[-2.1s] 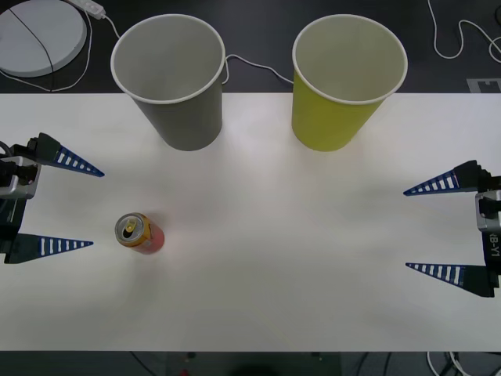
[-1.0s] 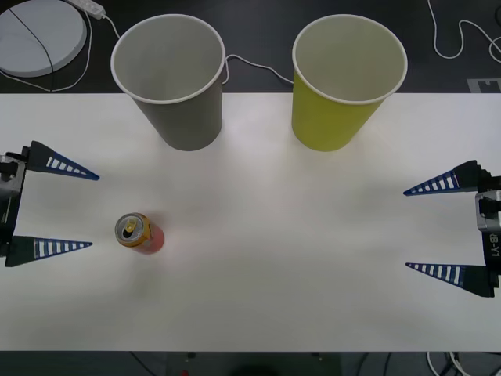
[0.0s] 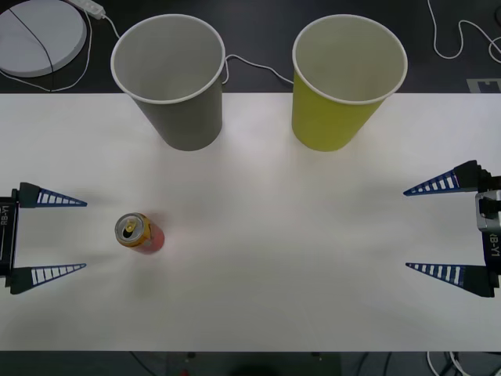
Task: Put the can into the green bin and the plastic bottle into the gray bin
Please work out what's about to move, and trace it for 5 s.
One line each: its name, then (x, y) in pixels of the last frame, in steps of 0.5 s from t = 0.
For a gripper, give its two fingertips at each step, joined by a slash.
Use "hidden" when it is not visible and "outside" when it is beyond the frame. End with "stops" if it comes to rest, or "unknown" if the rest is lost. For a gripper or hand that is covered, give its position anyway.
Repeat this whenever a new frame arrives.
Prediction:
orange and red soda can: (140, 233) (140, 233) (140, 233) (140, 233) (140, 233) (141, 233) (146, 229) (131, 221) (116, 213) (87, 205) (63, 187)
robot's left gripper: (85, 264)/(87, 208) (91, 267)/(90, 213) (112, 270)/(106, 219) (132, 264)/(123, 215) (150, 258)/(138, 211) (167, 252)/(154, 206) (164, 237)/(160, 223) (159, 233)/(156, 222) (135, 225)/(134, 214) (106, 216)/(105, 204) (78, 199)/(76, 186)

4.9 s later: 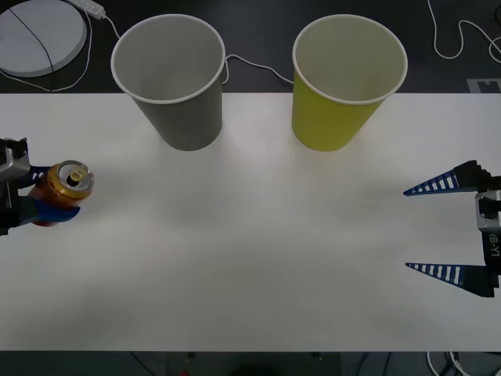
orange and red soda can: (61, 193) (76, 152) (118, 110) (173, 57) (261, 7) (307, 4) (353, 2) (361, 15) (339, 82) hidden hidden
robot's left gripper: (80, 202)/(78, 190) (96, 165)/(94, 152) (139, 128)/(137, 115) (192, 78)/(188, 65) (277, 23)/(270, 12) outside (370, 8)/outside (382, 8)/outside (404, 19)/outside outside (246, 10)/outside

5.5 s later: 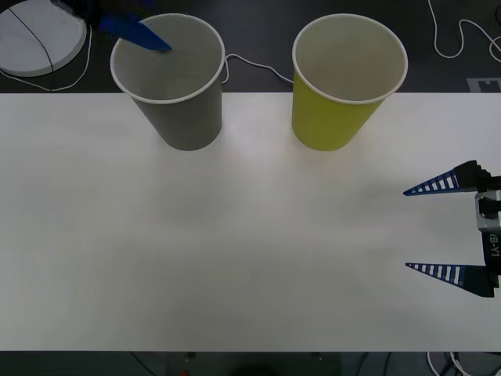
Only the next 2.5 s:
robot's left gripper: (165, 49)/(151, 5) (109, 95)/(105, 39) (79, 164)/(87, 101) (64, 207)/(80, 145) (76, 229)/(88, 168) (81, 239)/(93, 178)

